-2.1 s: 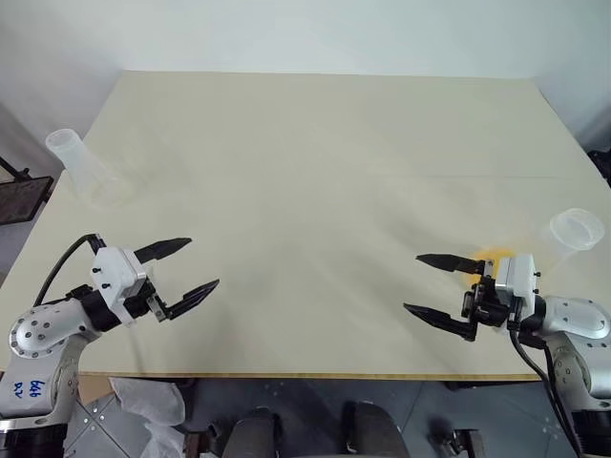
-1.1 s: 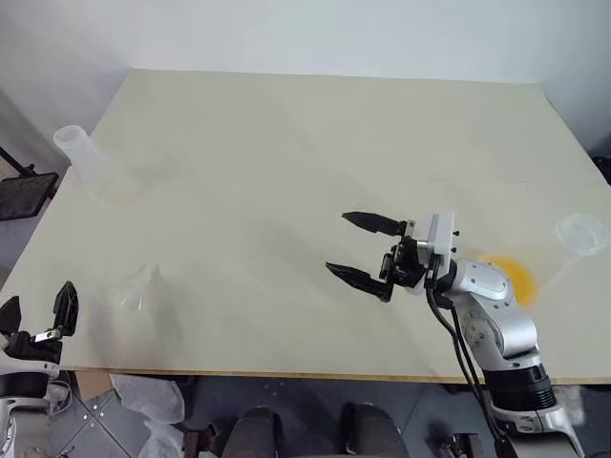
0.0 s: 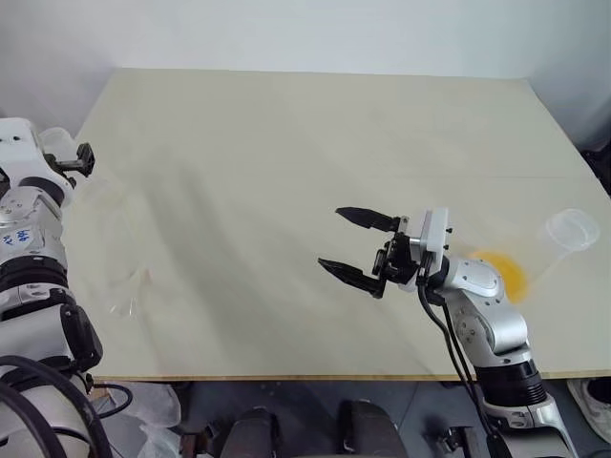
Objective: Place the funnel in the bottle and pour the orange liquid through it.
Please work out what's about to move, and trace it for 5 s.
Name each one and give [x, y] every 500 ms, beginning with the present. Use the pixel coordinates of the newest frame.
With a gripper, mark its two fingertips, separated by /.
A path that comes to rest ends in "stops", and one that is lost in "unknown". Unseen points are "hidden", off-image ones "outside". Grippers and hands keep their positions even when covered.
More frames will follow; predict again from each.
small translucent conical bottle: [92, 175] [92, 173] [92, 172] [170, 168] [325, 226] [334, 226] stops
left gripper: [46, 151]/[88, 144] [50, 149]/[86, 141] [55, 153]/[80, 144] [137, 139]/[169, 145] [333, 194]/[338, 223] [333, 190]/[339, 227] [253, 187]/[270, 225] [106, 244]/[137, 262] [17, 331]/[47, 330] [91, 314]/[140, 321] [118, 284]/[159, 281]
right gripper: [335, 211]/[318, 260] [339, 209]/[320, 257] [342, 208]/[322, 255] [386, 222]/[360, 267] [451, 245]/[415, 288] [451, 242]/[412, 285] [418, 234]/[387, 281] [362, 233]/[347, 288] [334, 243]/[329, 301] [332, 243]/[327, 301] [334, 248]/[328, 305]

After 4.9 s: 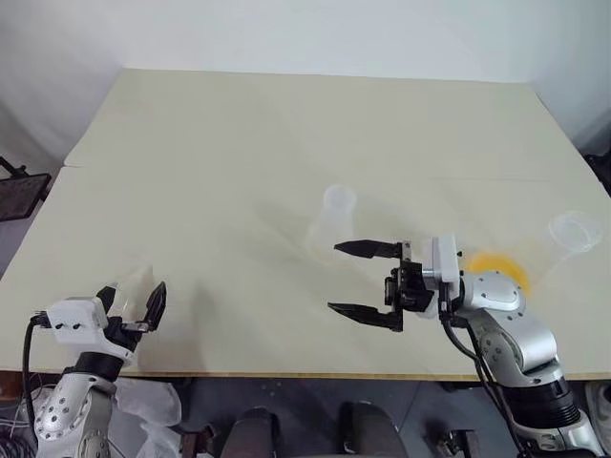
clear funnel: [133, 291] [131, 288] [181, 194] [285, 154] [322, 169] [336, 188] stops
left gripper: [116, 284]/[163, 281] [127, 281]/[140, 280] [180, 184]/[183, 189] [287, 159]/[289, 165] [321, 168]/[321, 176] [335, 169]/[328, 193] [327, 156]/[322, 210] [268, 198]/[282, 242] [287, 216]/[298, 264] [288, 214]/[300, 263] [289, 212]/[303, 261]
right gripper: [333, 247]/[327, 304] [337, 249]/[328, 305] [377, 236]/[355, 289] [447, 220]/[403, 252] [448, 226]/[399, 253] [448, 224]/[398, 251] [477, 235]/[424, 259] [584, 300]/[524, 308] [596, 282]/[540, 285] [589, 251]/[532, 252] [580, 226]/[523, 224]

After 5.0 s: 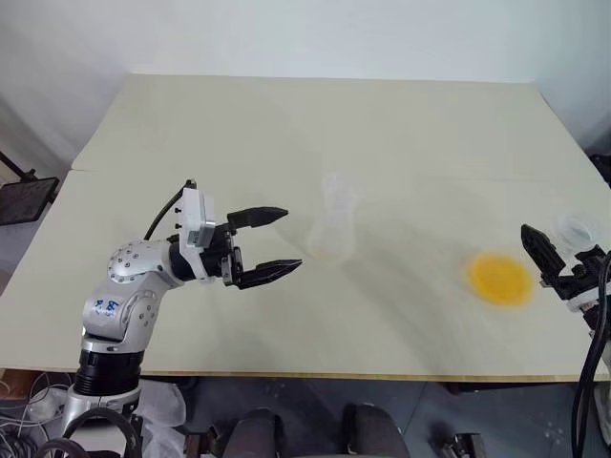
large clear conical flask: [528, 260] [497, 245] [416, 184] [417, 157] [421, 133] [415, 121] [408, 113] [403, 106] [401, 105] [400, 106] [403, 100]
left gripper: [289, 212]/[303, 261] [285, 208]/[300, 256] [273, 200]/[291, 245] [270, 201]/[291, 243] [279, 202]/[300, 244] [281, 202]/[303, 244] [283, 202]/[306, 243] [286, 198]/[309, 239] stops
right gripper: [580, 226]/[523, 224] [538, 208]/[496, 208] [434, 143]/[392, 154] [390, 124]/[368, 164] [378, 118]/[373, 162] [366, 117]/[367, 162] [355, 117]/[360, 162] [347, 118]/[356, 163] [344, 121]/[354, 166] [342, 123]/[354, 167] [344, 118]/[355, 162]

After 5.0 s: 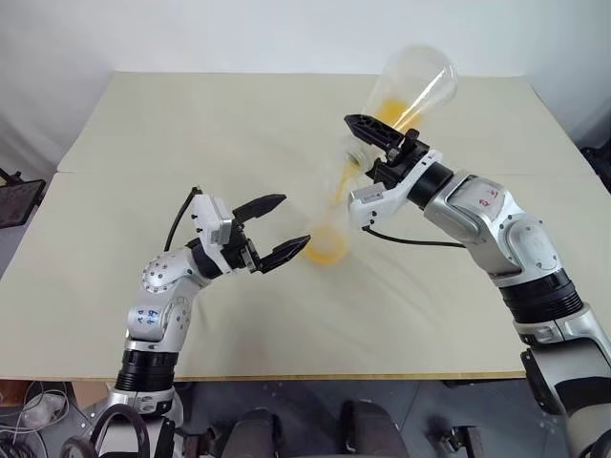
large clear conical flask: [403, 100] [407, 91] [407, 88] [407, 87] [409, 87] [410, 86] [409, 87] [411, 105] [442, 146] [473, 188] [485, 204]
right gripper: [344, 118]/[355, 162] [347, 111]/[357, 156] [345, 108]/[356, 154] [346, 107]/[358, 153] [347, 108]/[359, 153] [347, 108]/[359, 153] [347, 109]/[358, 154] [359, 120]/[366, 161] [425, 138]/[413, 163] [492, 155]/[461, 166] [507, 168]/[471, 178]

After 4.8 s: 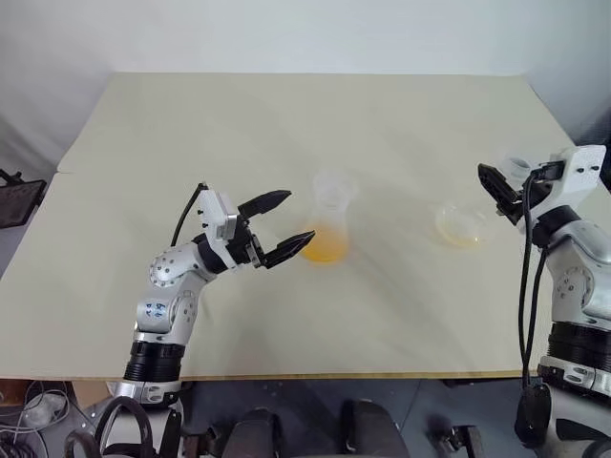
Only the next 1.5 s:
large clear conical flask: [483, 203] [488, 204] [493, 205] [502, 211]
left gripper: [292, 192]/[316, 232] [274, 204]/[294, 244] [255, 216]/[273, 257] [241, 228]/[257, 269]
right gripper: [516, 161]/[478, 165] [493, 179]/[460, 198] [469, 196]/[442, 232] [447, 232]/[429, 279]

